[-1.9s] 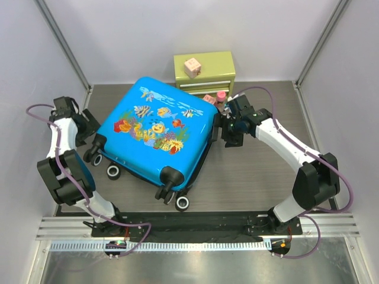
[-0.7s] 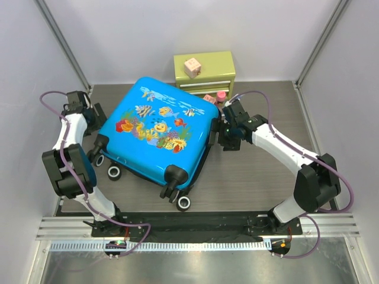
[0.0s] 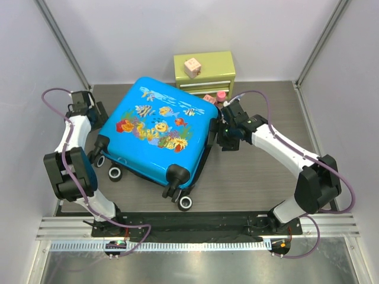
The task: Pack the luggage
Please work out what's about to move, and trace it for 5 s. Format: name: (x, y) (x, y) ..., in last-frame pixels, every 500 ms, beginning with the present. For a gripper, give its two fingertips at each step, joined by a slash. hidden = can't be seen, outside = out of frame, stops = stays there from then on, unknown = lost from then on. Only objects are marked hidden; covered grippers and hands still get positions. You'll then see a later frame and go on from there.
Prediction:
blue fish-print suitcase: (158, 136) (162, 137) (166, 138) (177, 140) (199, 141) (208, 142) (210, 143) (211, 143) (212, 142) stops
pink-capped bottle: (221, 99) (221, 99) (221, 99) (221, 98) (222, 97) (224, 97) (228, 97) (229, 97) stops
robot's left gripper: (93, 130)/(109, 124) (94, 131)/(109, 125) (96, 133)/(112, 127) (107, 135)/(124, 130) (133, 140)/(150, 139) (147, 129)/(163, 129) (144, 131)/(161, 129) (130, 149)/(149, 144) (134, 162)/(152, 156) (142, 166)/(158, 160) (154, 166)/(166, 164)
robot's right gripper: (204, 146)/(221, 150) (206, 151)/(221, 154) (212, 150)/(212, 151) (227, 157)/(228, 157) (255, 155)/(256, 156) (268, 160)/(269, 160) (267, 160)/(268, 160) (262, 159)/(263, 160) (265, 156)/(266, 157) (273, 150)/(274, 151) (280, 145)/(281, 145)

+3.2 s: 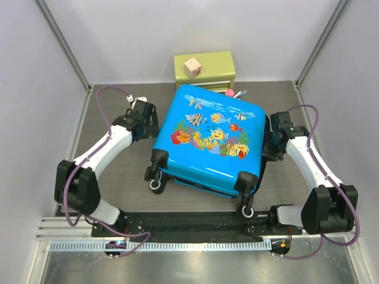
blue fish-print suitcase: (210, 143) (211, 143) (212, 142) (213, 142) (214, 141) (215, 141) (216, 140) (217, 140) (218, 139) stops
robot's left gripper: (138, 136)/(156, 134) (131, 155)/(149, 149) (139, 164)/(156, 159) (145, 167)/(160, 161) (159, 167)/(170, 167) (166, 163)/(176, 167) (167, 170)/(176, 175) (177, 170)/(186, 176) (181, 169)/(183, 170) stops
robot's right gripper: (264, 159)/(265, 159) (263, 159)/(264, 159) (269, 154)/(270, 154) (276, 148)/(277, 149) (280, 144)/(281, 145) (280, 142)/(281, 142) (280, 142)/(281, 142) (280, 142)/(281, 142) (277, 139)/(287, 145) (280, 129)/(296, 139) (278, 144)/(296, 154)

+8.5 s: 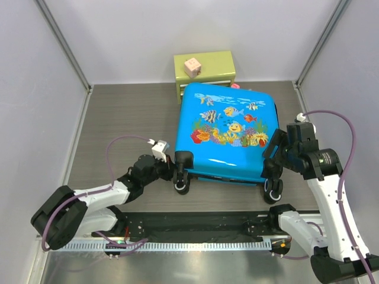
blue fish-print suitcase: (227, 135) (226, 136) (224, 137) (223, 138) (221, 139) (220, 140) (218, 141) (217, 142) (215, 143) (214, 144) (212, 145)
robot's left gripper: (179, 166)/(179, 166) (168, 163)/(179, 166) (146, 160)/(163, 159) (154, 126)/(169, 121) (161, 118)/(176, 116) (168, 111)/(183, 111) (179, 101)/(193, 102) (186, 103)/(202, 104) (181, 107)/(198, 109) (152, 126)/(170, 125) (161, 131)/(177, 128)
robot's right gripper: (263, 155)/(281, 163) (266, 128)/(290, 138) (293, 116)/(309, 133) (279, 144)/(294, 160) (275, 145)/(288, 160) (273, 159)/(282, 169) (272, 171)/(289, 185) (277, 135)/(297, 152) (255, 161)/(273, 175) (247, 177)/(265, 189) (245, 176)/(262, 190)

